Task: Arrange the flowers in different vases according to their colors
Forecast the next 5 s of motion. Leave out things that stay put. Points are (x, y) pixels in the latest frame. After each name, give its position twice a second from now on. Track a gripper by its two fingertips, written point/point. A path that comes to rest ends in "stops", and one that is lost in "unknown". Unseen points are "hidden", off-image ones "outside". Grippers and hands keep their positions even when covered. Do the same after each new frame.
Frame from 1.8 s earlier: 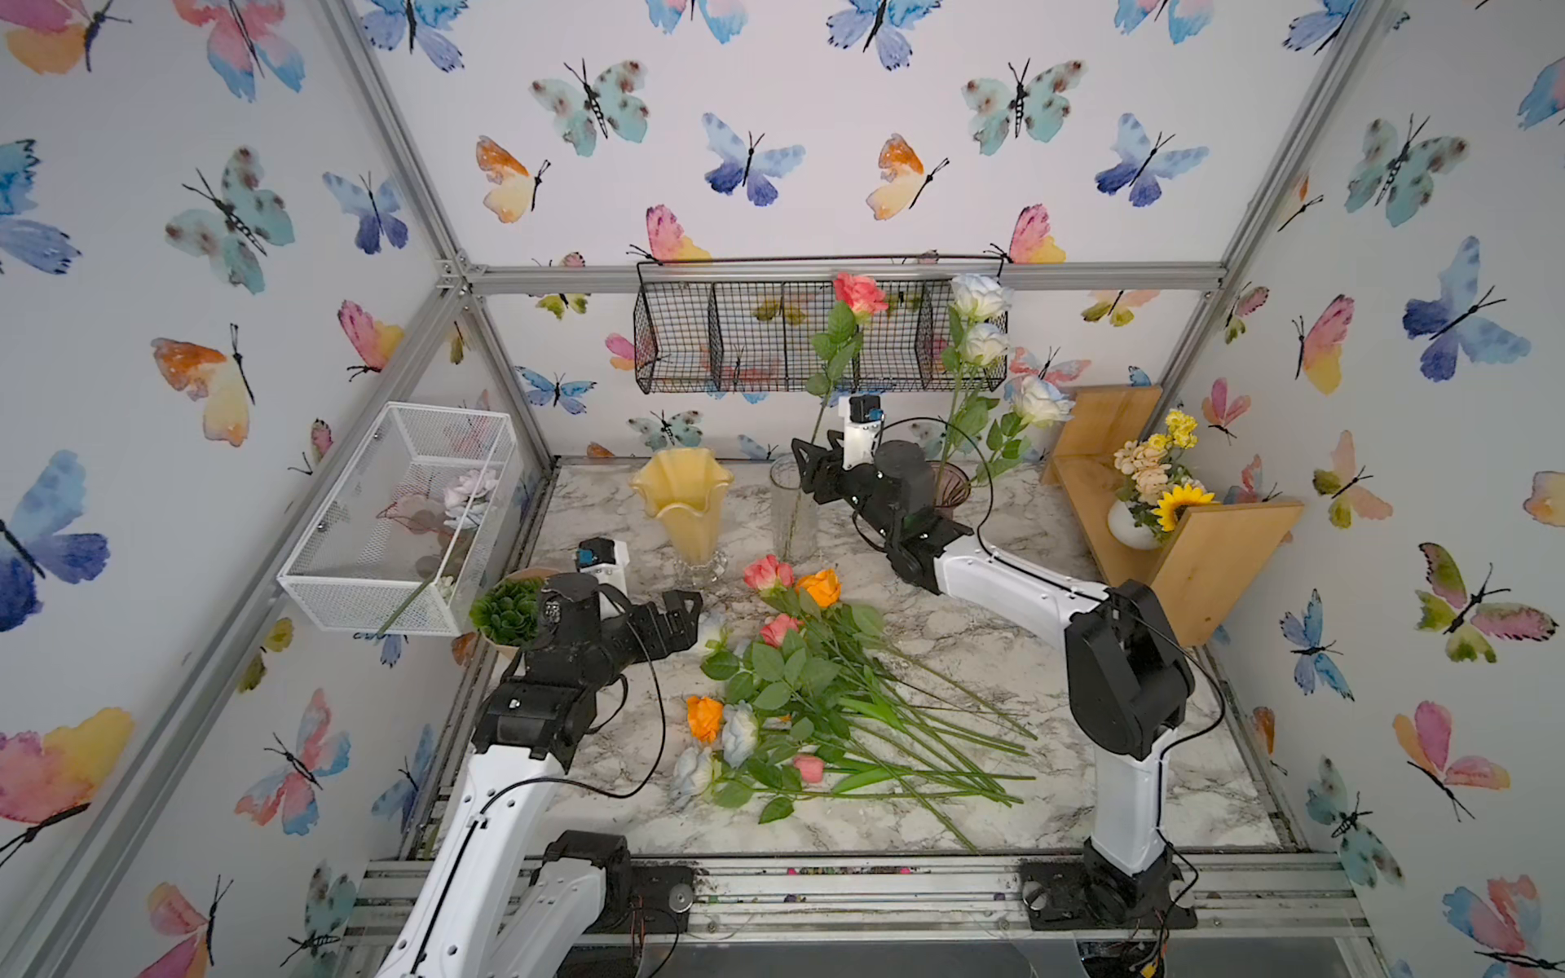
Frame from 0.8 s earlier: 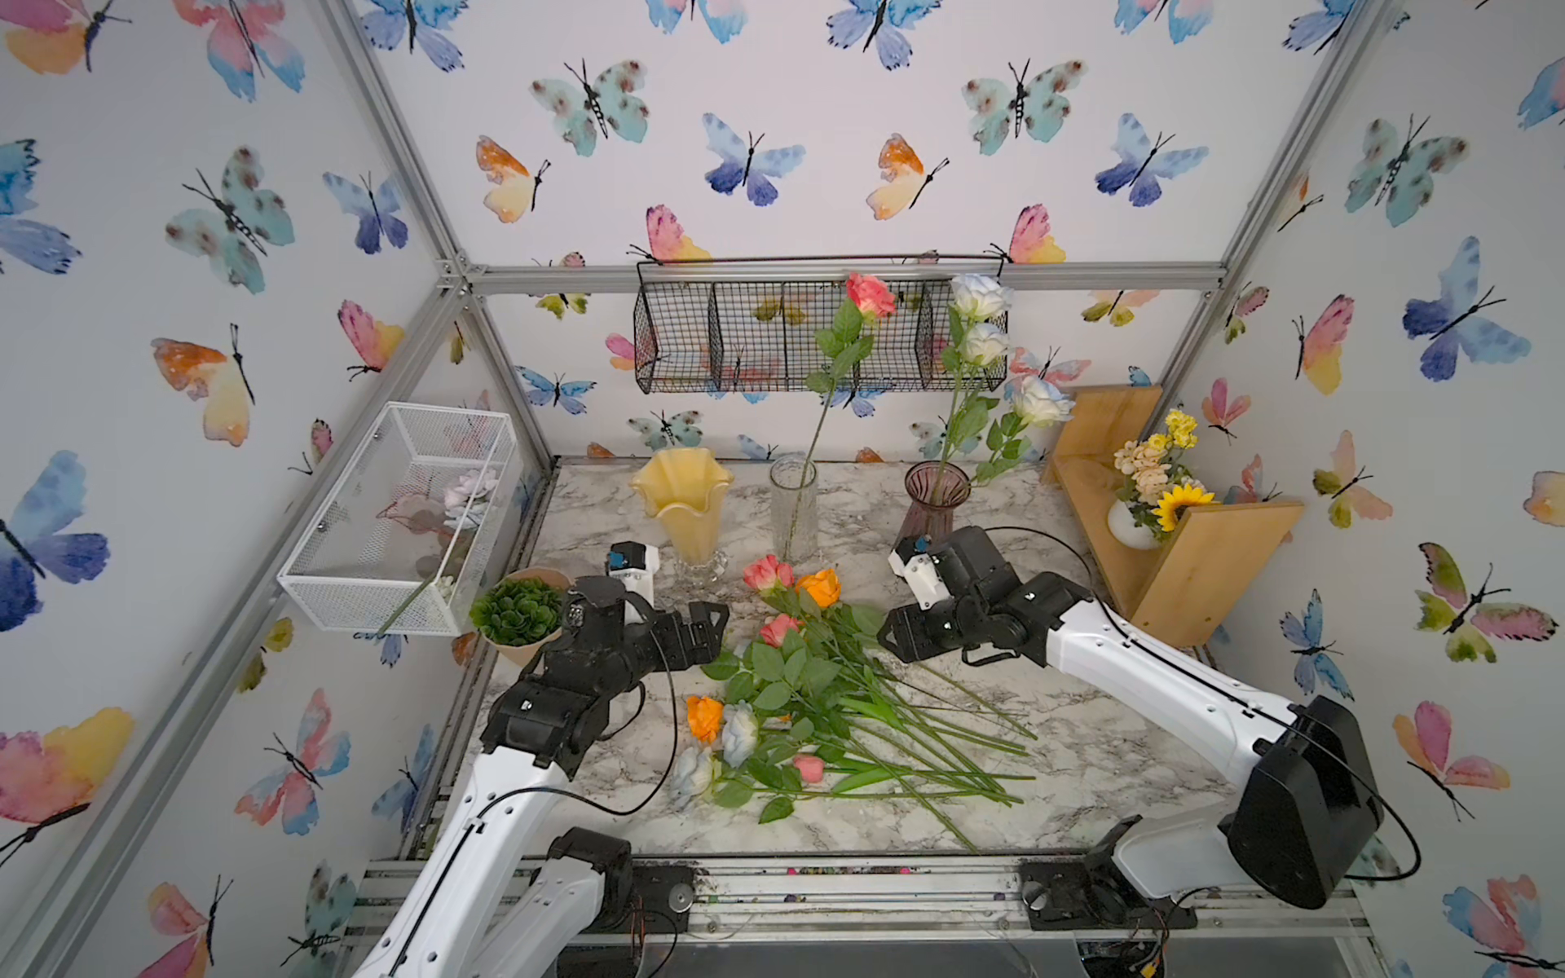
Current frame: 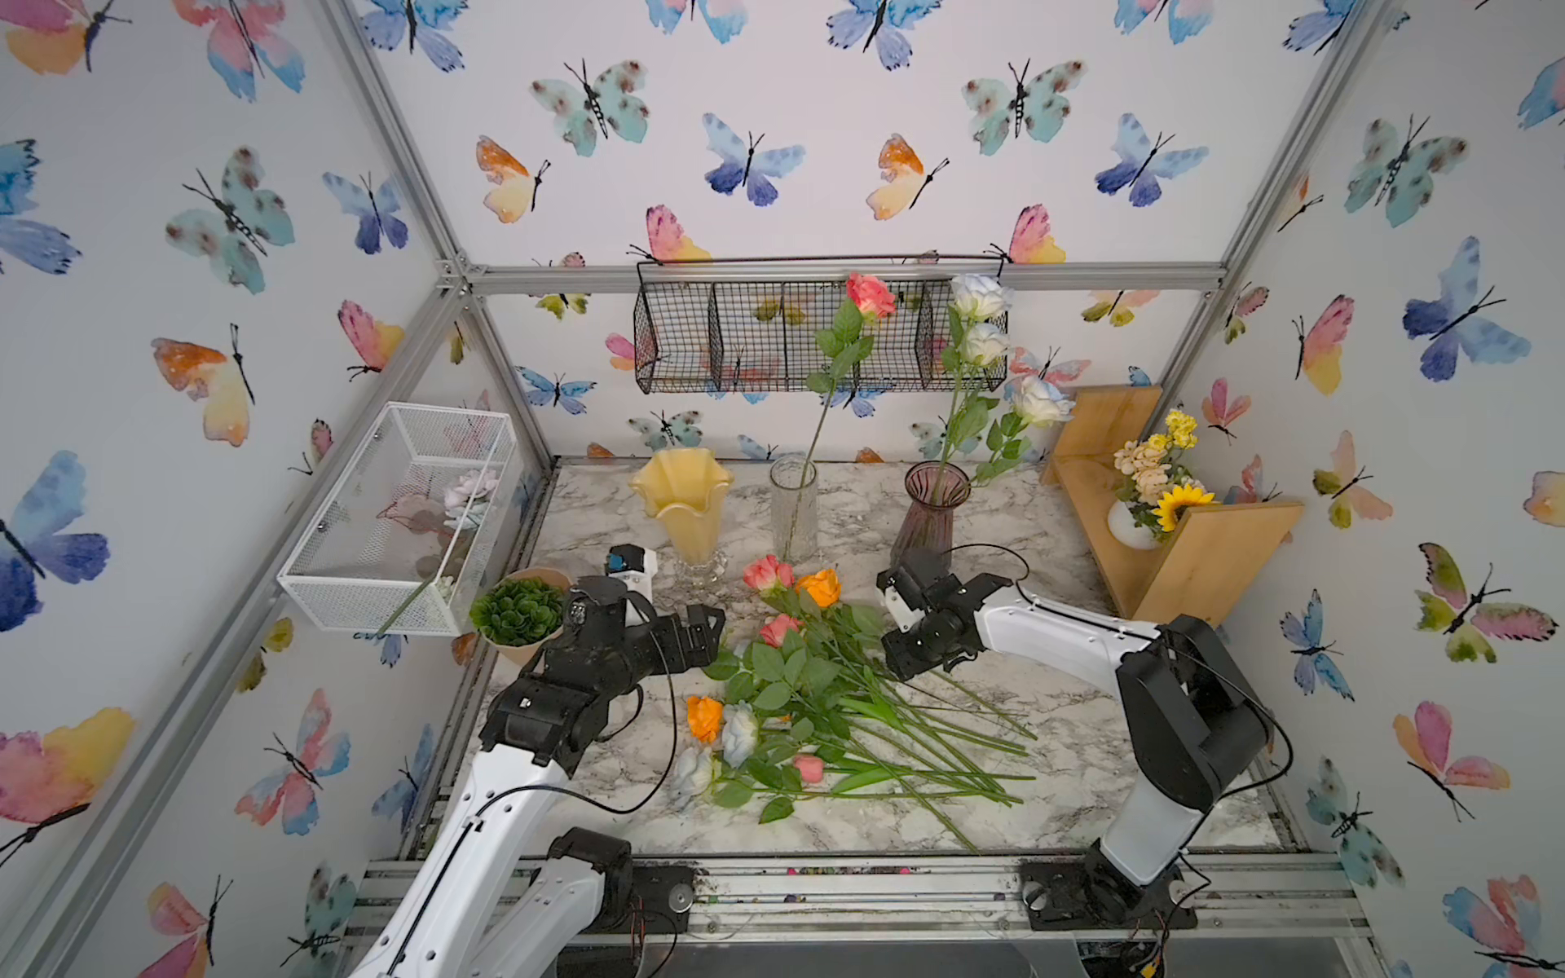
large orange rose: (893, 645) (893, 648) (905, 638) (900, 594) (889, 476) (878, 357) (802, 296) (729, 360) (690, 418) (714, 448) (740, 450)
robot's right gripper: (890, 665)/(916, 654) (896, 658)/(909, 650) (902, 649)/(905, 646) (905, 599)/(908, 597) (903, 510)/(907, 508) (851, 392)/(855, 390) (759, 328)/(762, 326) (684, 391)/(686, 388) (662, 447)/(685, 426) (660, 470)/(694, 441) (696, 473)/(744, 437)

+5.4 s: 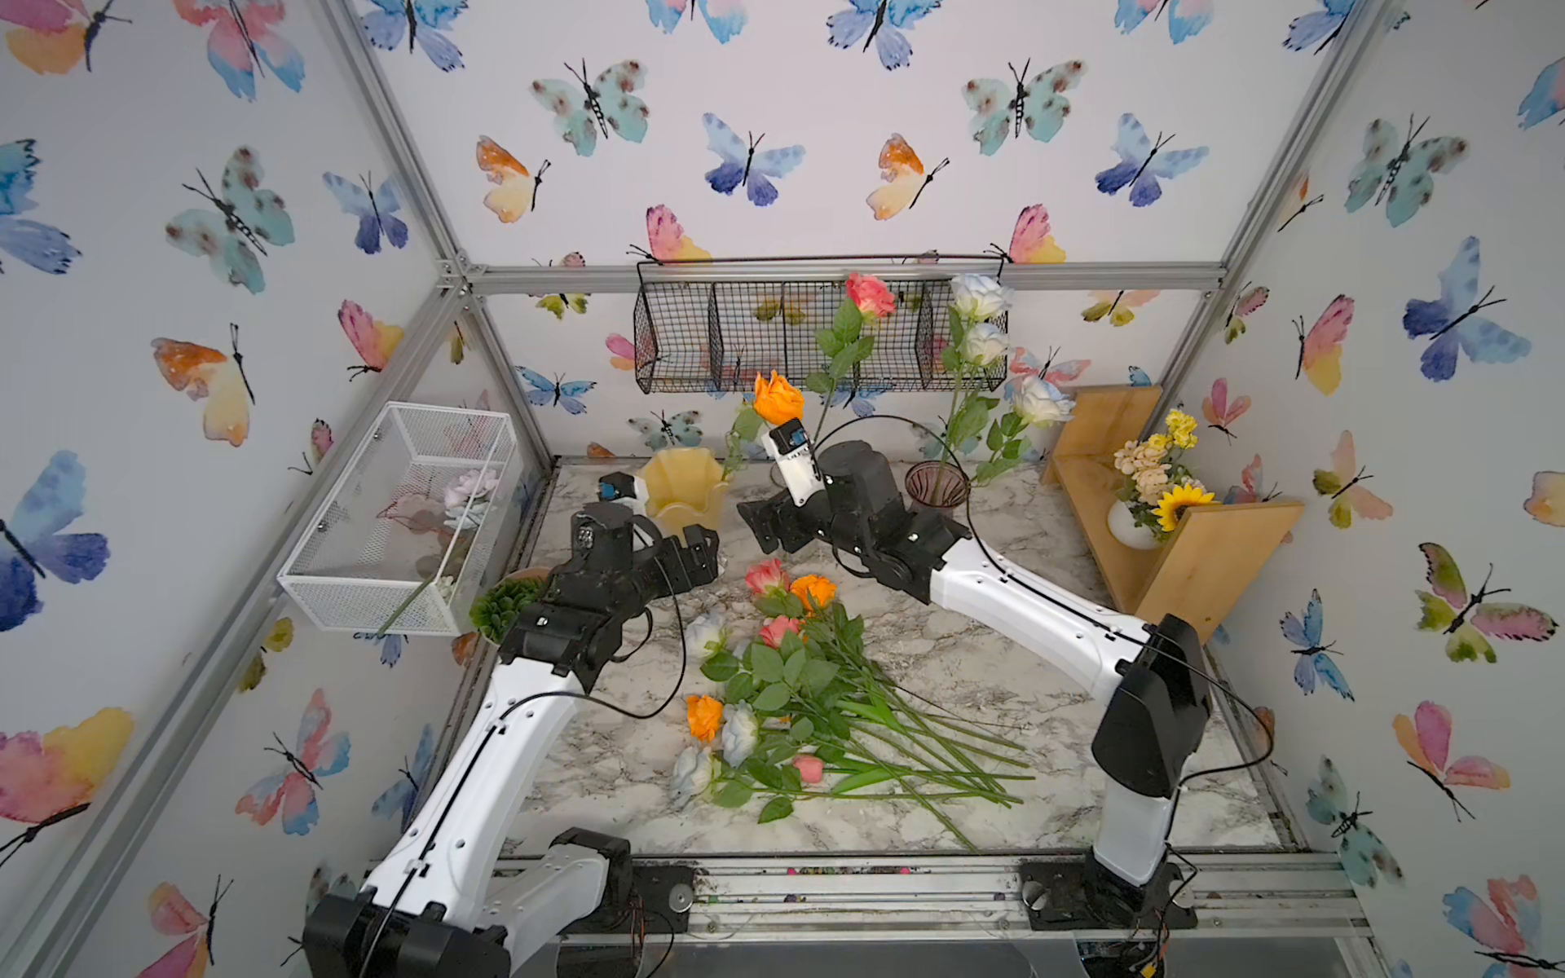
large orange rose: (743, 450) (740, 443) (683, 425) (651, 415) stops
coral pink rose: (849, 653) (849, 653) (849, 653) (849, 653) (849, 653) (849, 653) (849, 653) (849, 653) (850, 653) (849, 641) (843, 594)
robot's left gripper: (659, 548)/(717, 535) (692, 466)/(753, 453) (621, 418)/(676, 398) (608, 428)/(664, 405) (585, 426)/(647, 396) (575, 473)/(640, 444) (612, 574)/(676, 561) (631, 613)/(693, 604) stops
robot's right gripper: (741, 510)/(790, 478) (826, 532)/(883, 506) (838, 534)/(896, 509) (839, 536)/(897, 510) (836, 565)/(891, 544) (851, 604)/(887, 595) (844, 649)/(867, 641) (842, 654)/(860, 646) (839, 653)/(852, 647) (844, 651)/(848, 648) (852, 609)/(855, 606)

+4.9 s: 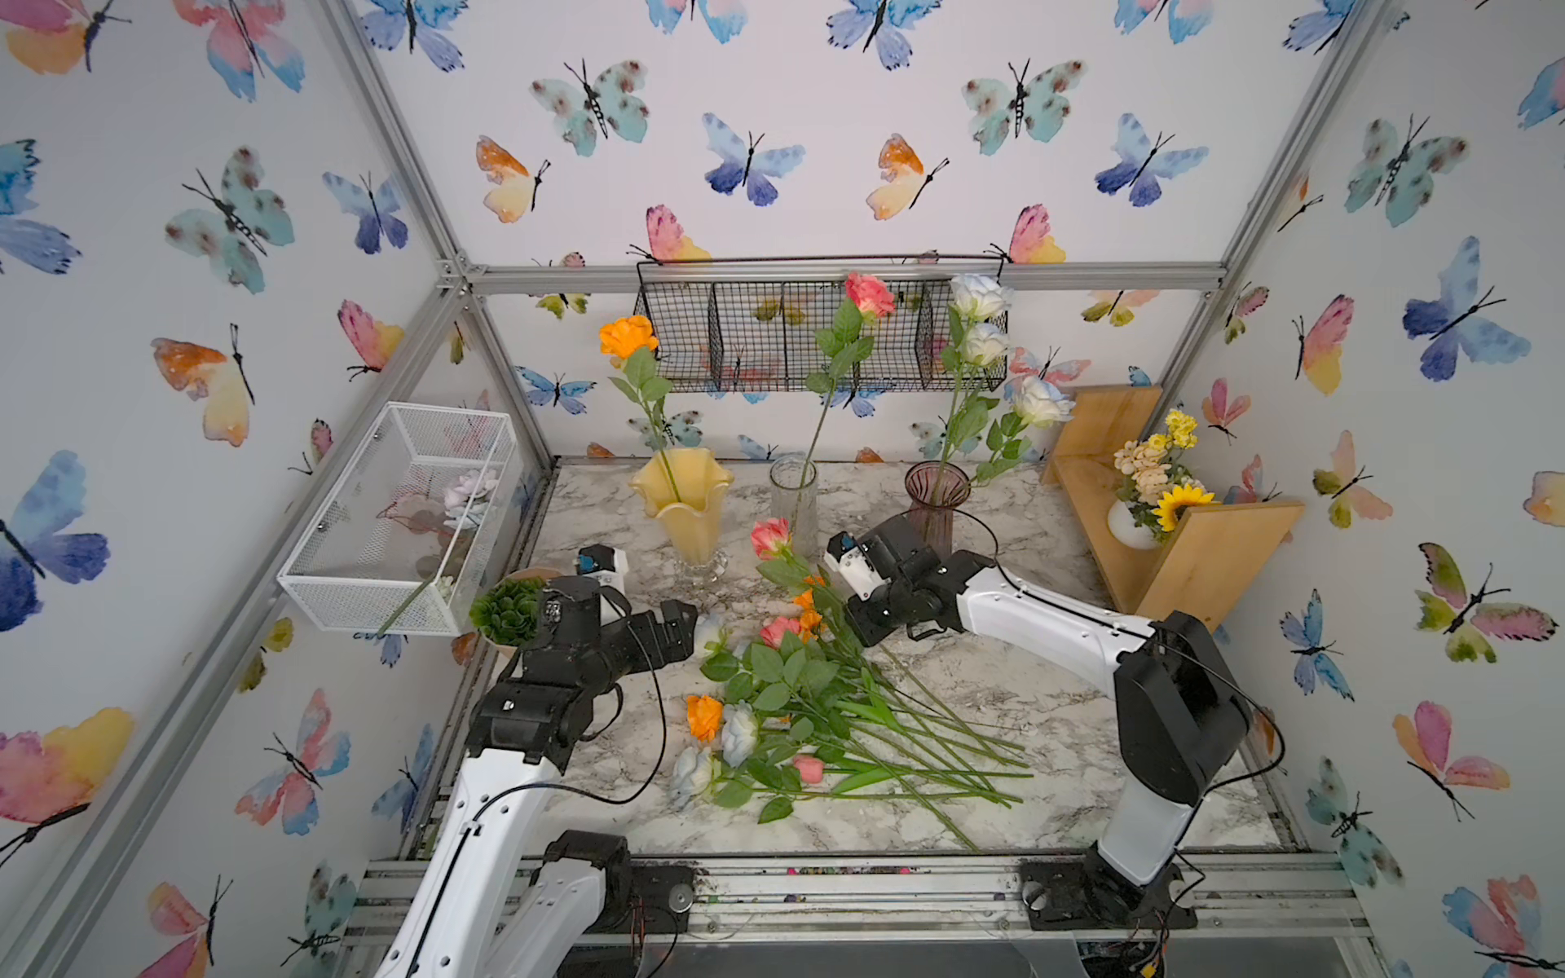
coral pink rose: (846, 621) (832, 487) (818, 352) (810, 284) (810, 325) (809, 396) (828, 445) (833, 447) (837, 456) (833, 468) (824, 470)
robot's right gripper: (850, 619)/(852, 617) (850, 530)/(853, 528) (827, 369)/(830, 368) (787, 328)/(790, 327) (798, 366)/(802, 365) (783, 401)/(820, 389) (820, 384)/(869, 370) (807, 373)/(866, 362) (831, 309)/(892, 307) (855, 341)/(916, 339) (946, 464)/(1006, 454)

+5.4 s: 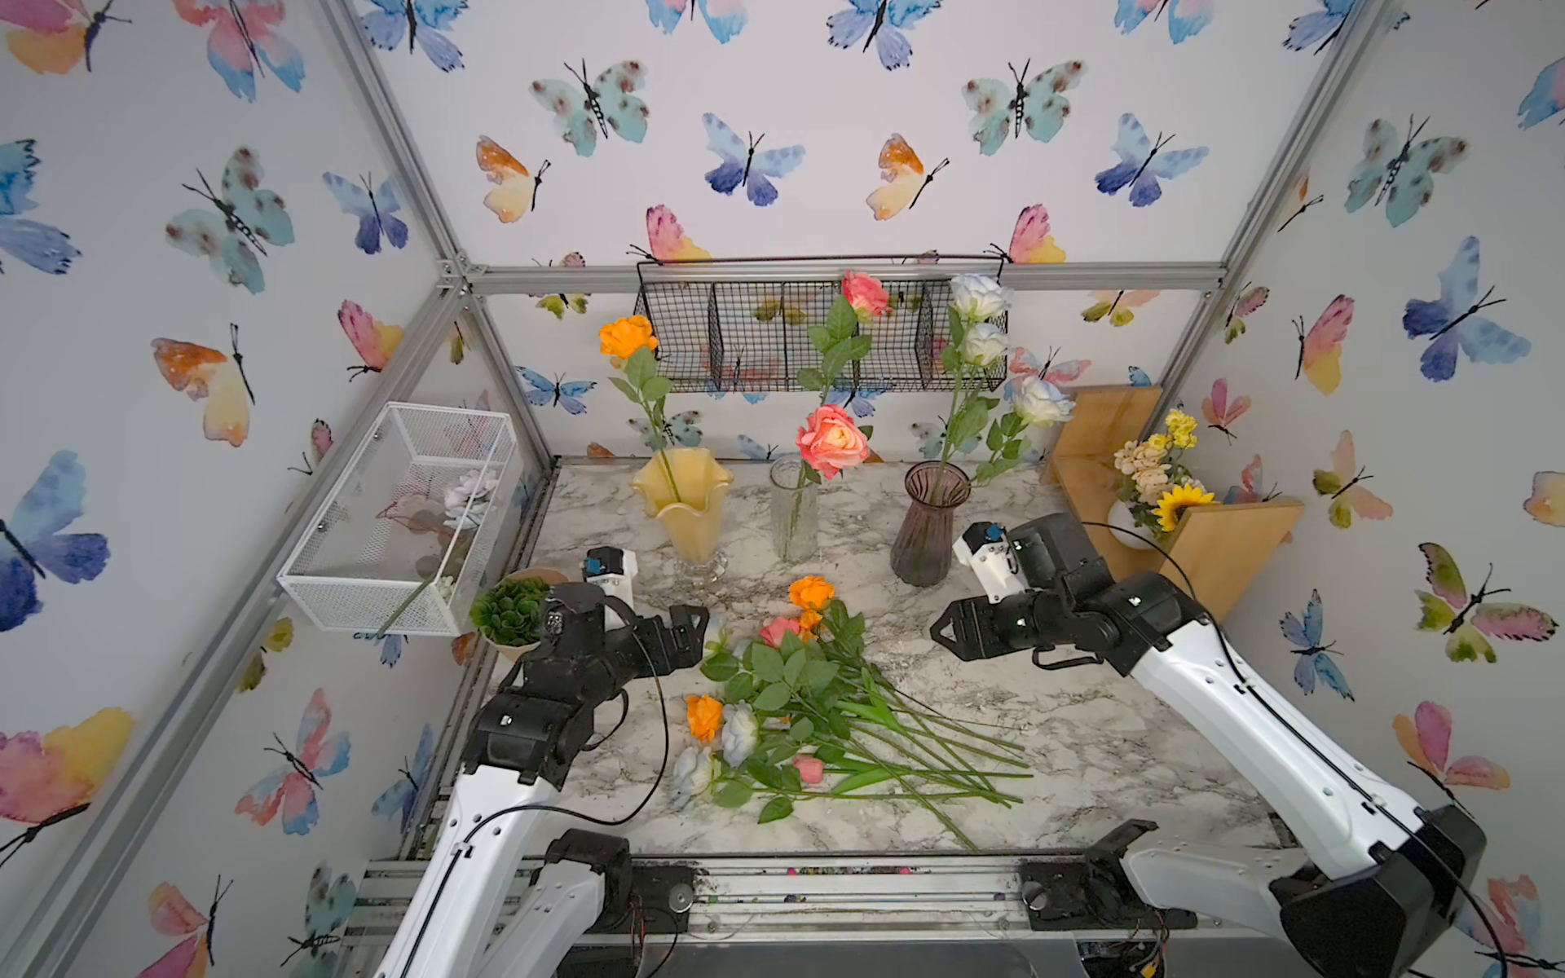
bluish white rose: (807, 692) (807, 692) (807, 692) (807, 692) (807, 692) (807, 692) (808, 692) (836, 686) (851, 677) stops
small pink rose: (858, 697) (858, 697) (858, 697) (858, 697) (855, 695) (853, 694) (853, 694) (869, 680) stops
orange rose: (809, 741) (809, 741) (809, 741) (809, 741) (809, 741) (809, 741) (809, 741) (815, 723) stops
pale blue rose: (834, 751) (834, 751) (834, 751) (834, 751) (834, 751) (834, 751) (834, 751) (838, 732) stops
robot's right gripper: (933, 634)/(964, 628) (884, 699)/(899, 690) (871, 706)/(881, 696) (869, 696)/(884, 681) (858, 687)/(872, 673) (843, 710)/(859, 695) (848, 744)/(863, 732) (853, 738)/(857, 734) (861, 713)/(869, 704) (857, 703)/(867, 693) (870, 740)/(879, 733)

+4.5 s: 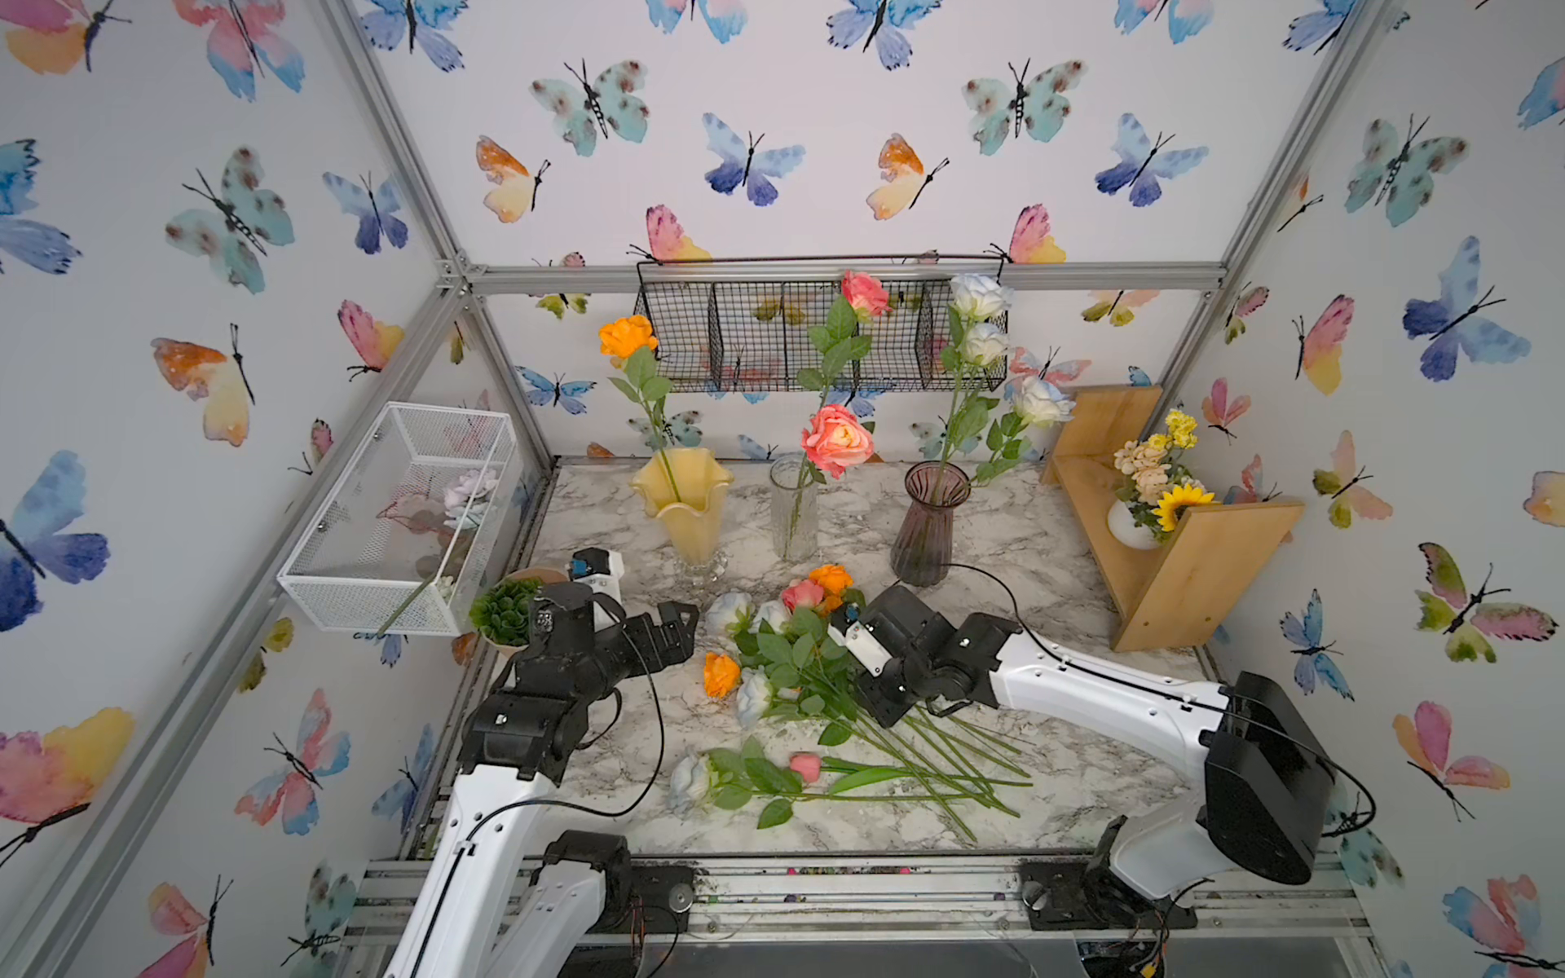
bluish white rose: (849, 687) (849, 687) (849, 687) (849, 687) (849, 687) (849, 687) (849, 687) (851, 667) (839, 602) (859, 517) (922, 388)
robot's right gripper: (857, 703)/(867, 693) (870, 740)/(879, 733) (868, 740)/(878, 732) (872, 724)/(880, 718) (872, 714)/(880, 708) (872, 714)/(882, 706) (872, 713)/(877, 708) (867, 687)/(869, 685) (856, 638)/(858, 636) (848, 598)/(849, 596) (890, 477)/(892, 474)

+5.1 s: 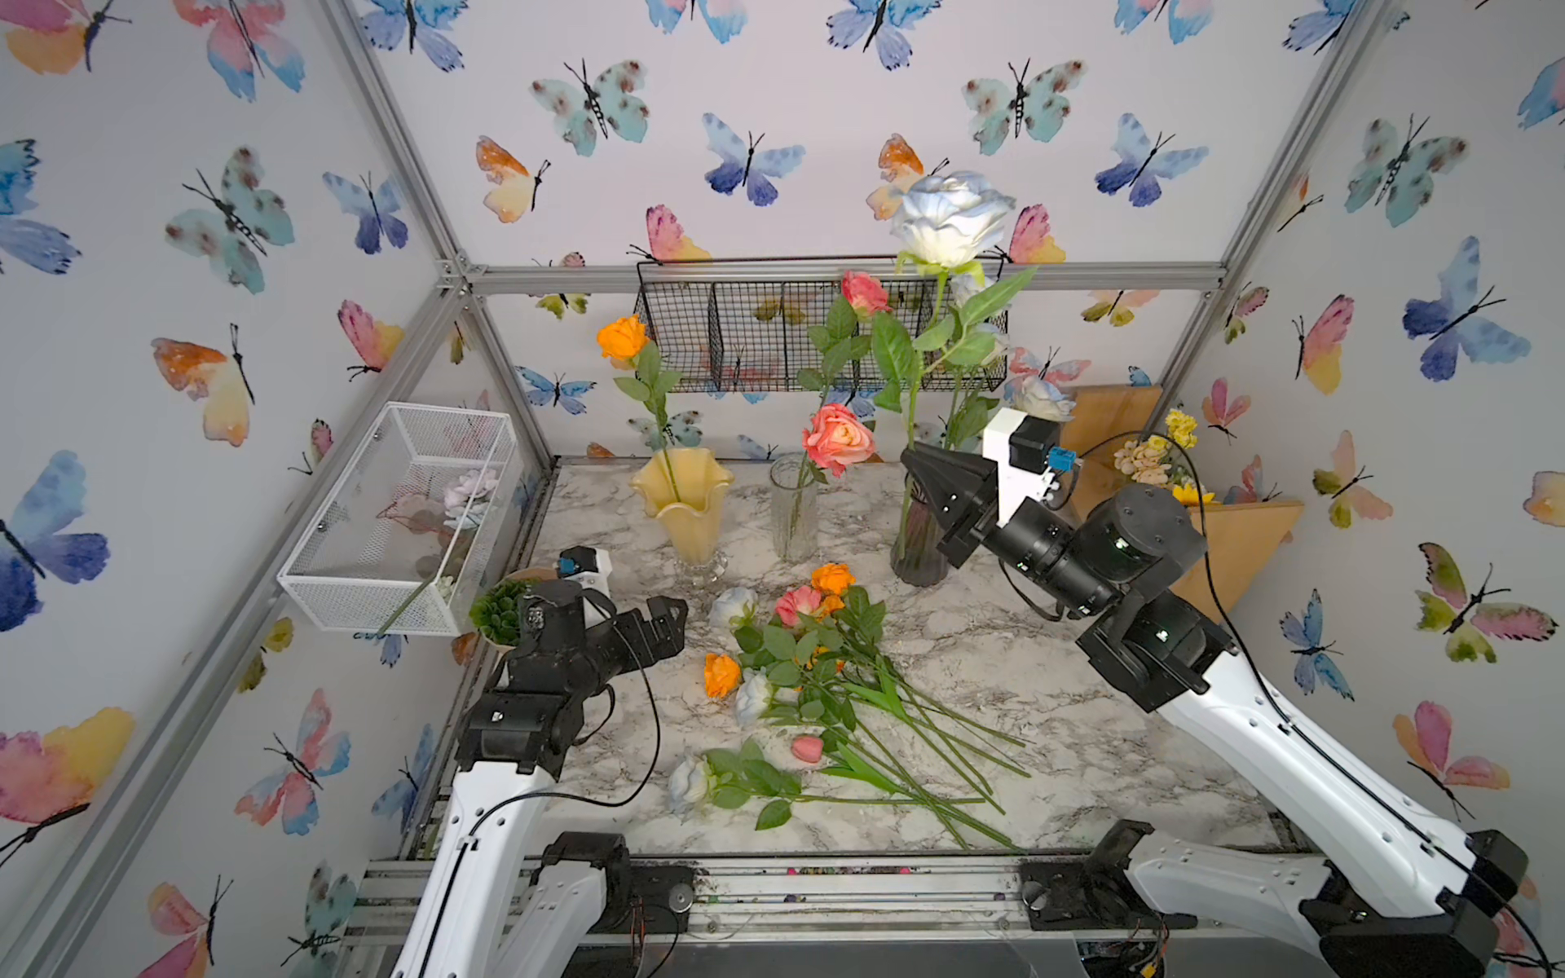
bluish white rose: (934, 362) (993, 319) (980, 367) (972, 401) (968, 425) stops
robot's right gripper: (908, 446)/(911, 444) (969, 367)/(972, 366) (950, 418)/(953, 417) (931, 432)/(972, 422) (954, 470)/(994, 469) (909, 623)/(936, 615) (880, 671)/(904, 660) (867, 674)/(888, 660) (872, 674)/(886, 663) (881, 658)/(883, 656) (884, 634)/(886, 632)

